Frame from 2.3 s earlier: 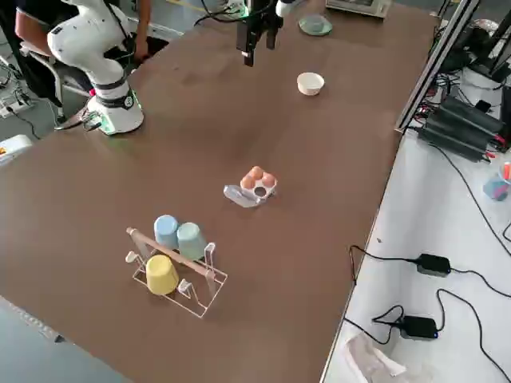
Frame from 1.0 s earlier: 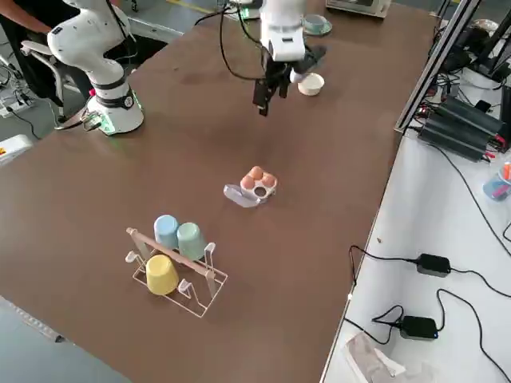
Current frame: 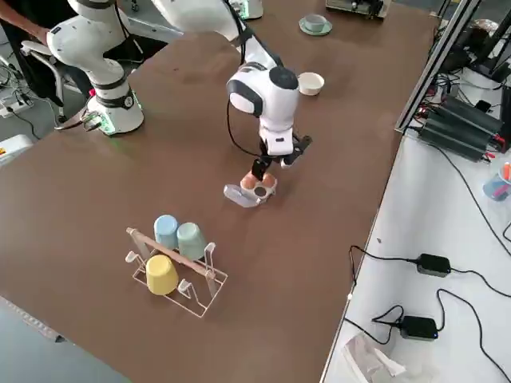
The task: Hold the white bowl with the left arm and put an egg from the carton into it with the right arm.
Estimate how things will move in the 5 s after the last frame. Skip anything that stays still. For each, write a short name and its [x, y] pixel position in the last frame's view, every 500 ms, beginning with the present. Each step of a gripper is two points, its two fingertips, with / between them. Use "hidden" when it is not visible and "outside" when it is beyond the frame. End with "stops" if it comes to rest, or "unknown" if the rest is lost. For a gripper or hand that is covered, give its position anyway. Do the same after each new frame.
brown egg: [268, 180] [268, 180] [268, 180] [268, 180] [268, 180] [268, 180] [268, 180] [269, 180] [272, 177] [276, 169] hidden
robot's left gripper: [353, 12]/[365, 21] [343, 35]/[358, 44] [334, 53]/[350, 62] [325, 61]/[342, 70] [316, 67]/[332, 76] [313, 72]/[329, 80] [312, 74]/[328, 81] [310, 74]/[326, 82] stops
robot's right gripper: [261, 178]/[276, 162] [260, 184]/[275, 168] [260, 185]/[275, 169] [261, 184]/[275, 169] [262, 184]/[275, 170] [261, 185]/[274, 171] [262, 185]/[273, 173] [265, 185]/[274, 174] [266, 184]/[274, 176] [269, 179]/[276, 171] [289, 146]/[297, 137]

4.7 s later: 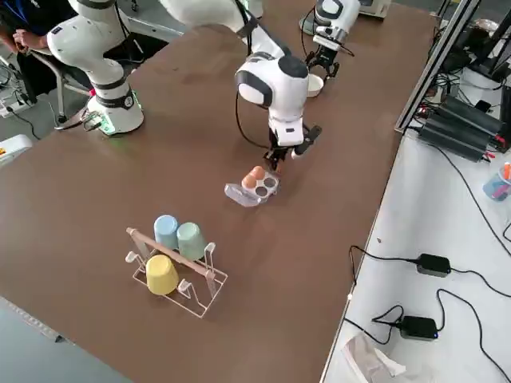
brown egg: [278, 165] hidden hidden hidden hidden [313, 85] hidden hidden hidden hidden hidden
robot's left gripper: [307, 75]/[323, 82] [308, 74]/[324, 82] [308, 75]/[324, 82] [307, 74]/[323, 82] [307, 74]/[323, 82] [307, 74]/[323, 82] [309, 74]/[325, 81] [314, 62]/[330, 71] [340, 31]/[356, 38] [361, 5]/[379, 8] outside
robot's right gripper: [274, 169]/[281, 160] [300, 129]/[308, 120] [316, 97]/[324, 88] [315, 87]/[322, 78] [309, 85]/[316, 76] [306, 85]/[316, 72] [305, 94]/[318, 79] [301, 112]/[314, 94] [278, 132]/[288, 113] [253, 110]/[268, 92] [244, 84]/[263, 67]

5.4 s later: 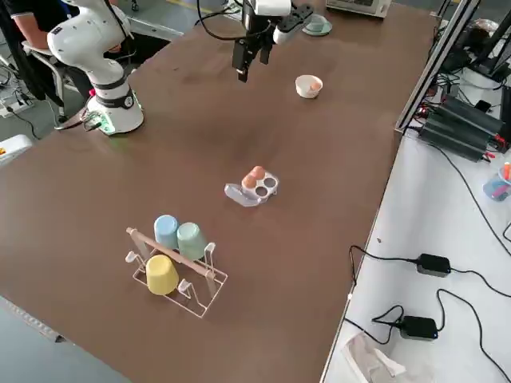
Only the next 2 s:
robot's right gripper: [243, 79]/[263, 63] [245, 78]/[264, 62] [246, 76]/[265, 60] [250, 69]/[269, 52] [251, 67]/[271, 50]

